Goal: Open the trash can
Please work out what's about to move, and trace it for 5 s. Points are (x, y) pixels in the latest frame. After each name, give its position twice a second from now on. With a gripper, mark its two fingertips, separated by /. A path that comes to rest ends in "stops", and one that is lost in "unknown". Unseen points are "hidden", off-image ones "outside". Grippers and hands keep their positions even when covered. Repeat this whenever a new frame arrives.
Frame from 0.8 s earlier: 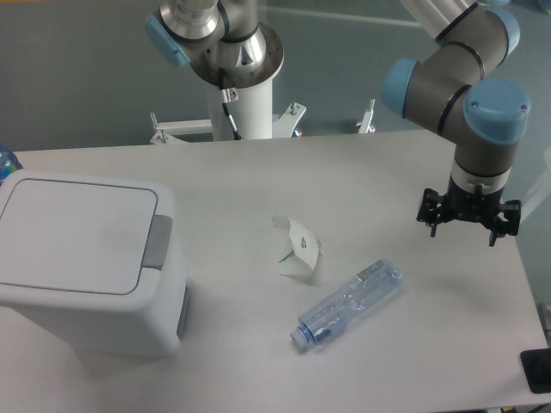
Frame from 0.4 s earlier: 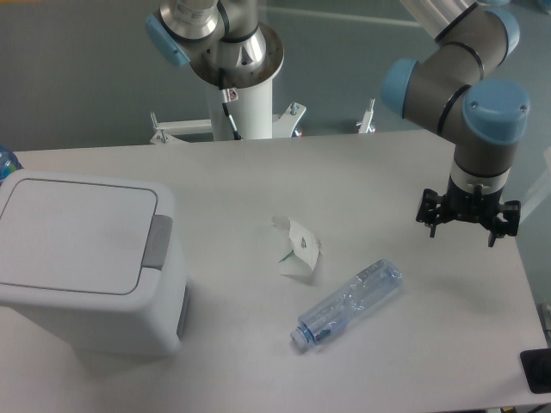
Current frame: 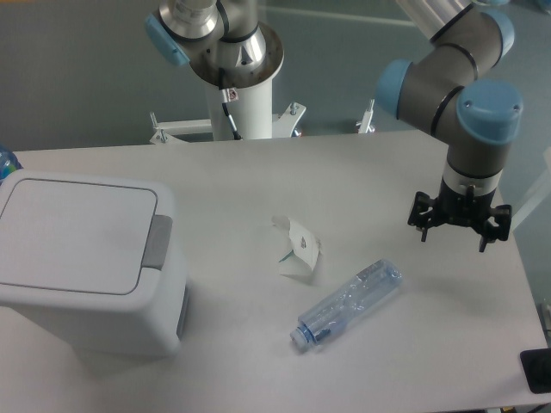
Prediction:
white trash can lid: (76, 235) (76, 235) (76, 235) (76, 235) (76, 235) (76, 235) (76, 235) (37, 214) (7, 205) (7, 211) (7, 211)
gripper: (484, 243)/(430, 234) (467, 260)/(414, 253) (430, 283)/(378, 274) (353, 250)/(305, 237) (343, 263)/(291, 252) (304, 266)/(244, 255) (236, 259)/(172, 243) (234, 265)/(172, 250) (234, 266)/(172, 251) (309, 265)/(249, 258) (431, 257)/(375, 252)

